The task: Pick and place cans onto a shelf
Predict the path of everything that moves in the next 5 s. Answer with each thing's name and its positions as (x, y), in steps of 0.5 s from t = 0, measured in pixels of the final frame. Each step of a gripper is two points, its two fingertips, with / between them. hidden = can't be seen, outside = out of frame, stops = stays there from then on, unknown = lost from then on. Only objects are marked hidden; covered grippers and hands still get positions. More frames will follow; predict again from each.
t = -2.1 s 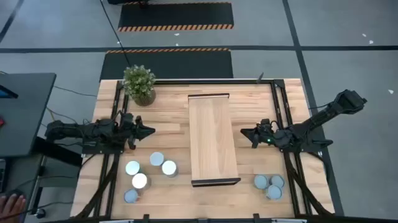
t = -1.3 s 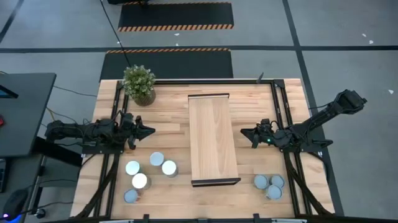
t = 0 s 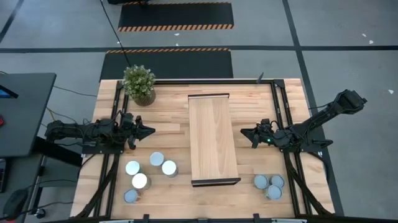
robot's left gripper: (155, 130)/(155, 131) (155, 130)/(155, 131) (151, 115)/(150, 116) (146, 109)/(145, 109) (143, 106)/(143, 106) (140, 106)/(140, 107) (148, 107)/(146, 111) (155, 112)/(153, 116) (165, 120)/(164, 124) (165, 123)/(164, 128) (165, 126)/(163, 131)
robot's right gripper: (241, 130)/(241, 129) (241, 130)/(241, 129) (241, 127)/(241, 126) (244, 116)/(244, 115) (245, 104)/(245, 103) (237, 107)/(237, 105) (235, 111)/(235, 109) (235, 134)/(235, 130) (254, 169)/(251, 160) (255, 178)/(255, 166) (267, 191)/(265, 176)

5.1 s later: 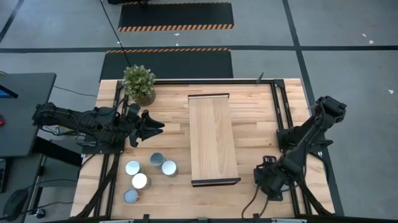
grey-lidded can: hidden hidden hidden hidden hidden hidden hidden hidden (257, 142) (244, 121) (225, 129)
robot's right gripper: (267, 191)/(265, 176) (261, 189)/(260, 172) (273, 181)/(270, 163) (284, 188)/(277, 171) (285, 192)/(276, 176) (283, 189)/(274, 174) (280, 186)/(274, 175) (272, 167)/(271, 155) (257, 148)/(261, 137) (240, 125)/(249, 122) (224, 136)/(230, 127)

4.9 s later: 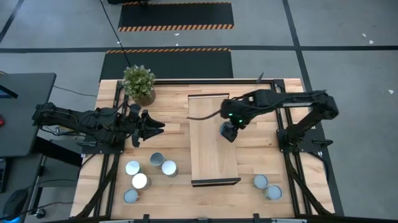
robot's right gripper: (225, 136)/(231, 127) (221, 136)/(226, 123) (220, 134)/(224, 119) (219, 129)/(218, 114) (218, 128)/(218, 115) (219, 123)/(229, 115) (223, 122)/(231, 112) (228, 132)/(222, 119) (228, 133)/(221, 118) (225, 133)/(224, 119) (217, 128)/(226, 119)

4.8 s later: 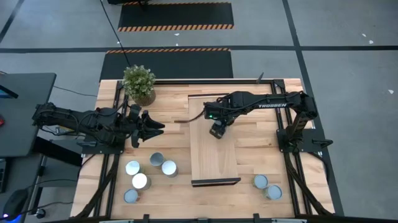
robot's right gripper: (218, 130)/(225, 119) (217, 132)/(226, 119) (224, 135)/(220, 120) (222, 137)/(214, 122) (220, 135)/(216, 122) (213, 132)/(222, 122) (212, 133)/(222, 121) (219, 138)/(216, 122) (218, 134)/(218, 121) (218, 131)/(227, 122) (221, 136)/(228, 125)

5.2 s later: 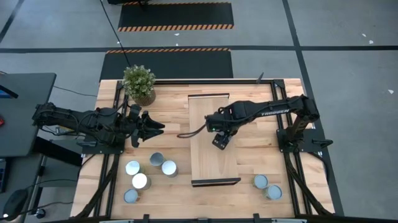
robot's right gripper: (221, 141)/(228, 130) (222, 148)/(229, 136) (220, 149)/(228, 134) (220, 147)/(228, 132) (214, 147)/(221, 132) (199, 155)/(201, 138) (230, 179)/(223, 160) (257, 181)/(251, 163) (270, 192)/(272, 174) (266, 195)/(278, 183) (265, 195)/(280, 186)

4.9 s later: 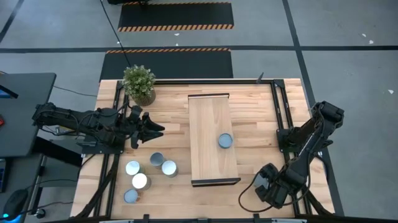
green-labelled can: hidden hidden hidden hidden (257, 131) (242, 116) (230, 115) (227, 120) (225, 127) stops
robot's right gripper: (265, 195)/(280, 186) (264, 197)/(279, 190) (270, 200)/(279, 193) (271, 164)/(280, 155) (258, 135)/(265, 125) (244, 120)/(247, 108) (233, 119)/(235, 106) (230, 124)/(231, 112) (228, 132)/(229, 119) stops

